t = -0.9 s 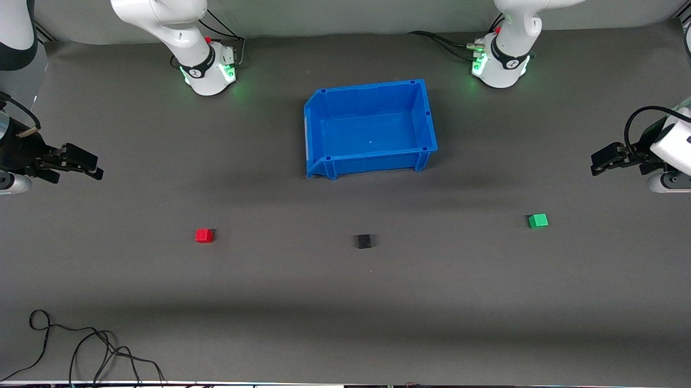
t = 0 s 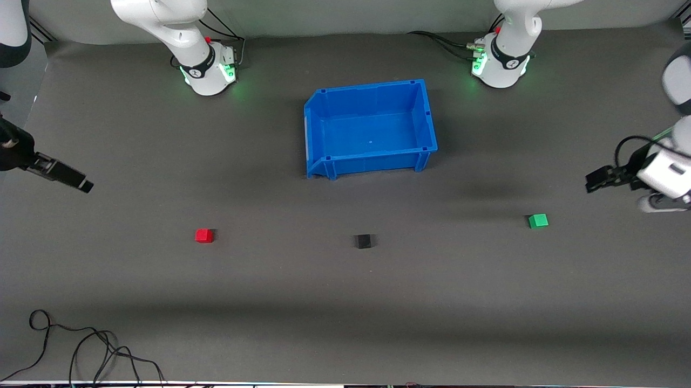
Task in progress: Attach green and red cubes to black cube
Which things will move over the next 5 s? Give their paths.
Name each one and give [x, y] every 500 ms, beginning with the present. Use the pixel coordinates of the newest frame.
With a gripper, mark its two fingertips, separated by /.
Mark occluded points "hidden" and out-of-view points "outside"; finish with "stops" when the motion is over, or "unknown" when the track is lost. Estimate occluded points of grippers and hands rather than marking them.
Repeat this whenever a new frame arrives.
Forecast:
red cube: [204, 235] [204, 235] [204, 235] [204, 235] [204, 235] [204, 237] [211, 243] [273, 235] [316, 229] [338, 231] [344, 240]
green cube: [538, 221] [538, 221] [538, 221] [538, 221] [536, 222] [517, 226] [473, 230] [433, 234] [401, 235] [386, 240] [381, 240]
robot's left gripper: [588, 189]/[628, 187] [560, 218]/[594, 216] [537, 225]/[562, 222] [528, 225]/[547, 224] [528, 228]/[539, 228] [521, 233]/[532, 229] [470, 239]/[477, 229] [431, 244]/[434, 232] [398, 240]/[397, 229] [389, 248]/[387, 237] [384, 248]/[382, 237]
robot's right gripper: [56, 176]/[89, 188] [94, 182]/[98, 218] [142, 205]/[142, 238] [184, 219]/[181, 248] [203, 225]/[200, 252] [207, 233]/[206, 245] [214, 238]/[213, 250] [278, 230]/[276, 243] [324, 226]/[323, 238] [340, 228]/[340, 240] [345, 237]/[345, 249]

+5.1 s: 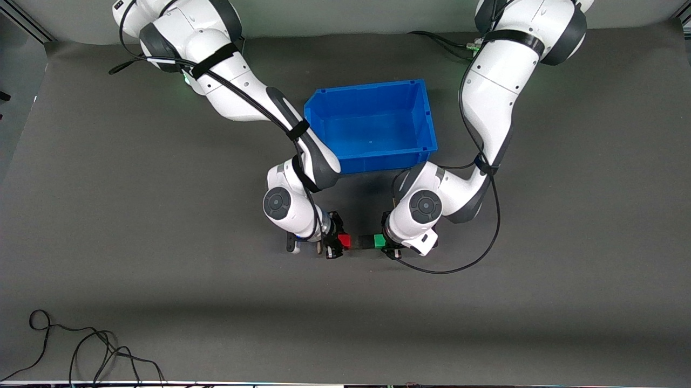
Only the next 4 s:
robot's left gripper: [384, 248]/[382, 237] [384, 256]/[381, 229] [400, 267]/[396, 238] [461, 265]/[470, 233] [531, 224]/[558, 202] [581, 177]/[622, 169] [596, 162]/[642, 156] [590, 150]/[637, 147] [598, 152]/[644, 150]
robot's right gripper: [346, 238]/[346, 249] [354, 237]/[354, 249] [355, 232]/[356, 255] [327, 232]/[329, 263] [236, 196]/[252, 229] [138, 164]/[166, 189] [49, 164]/[84, 174] [32, 172]/[72, 173] [36, 176]/[76, 177]

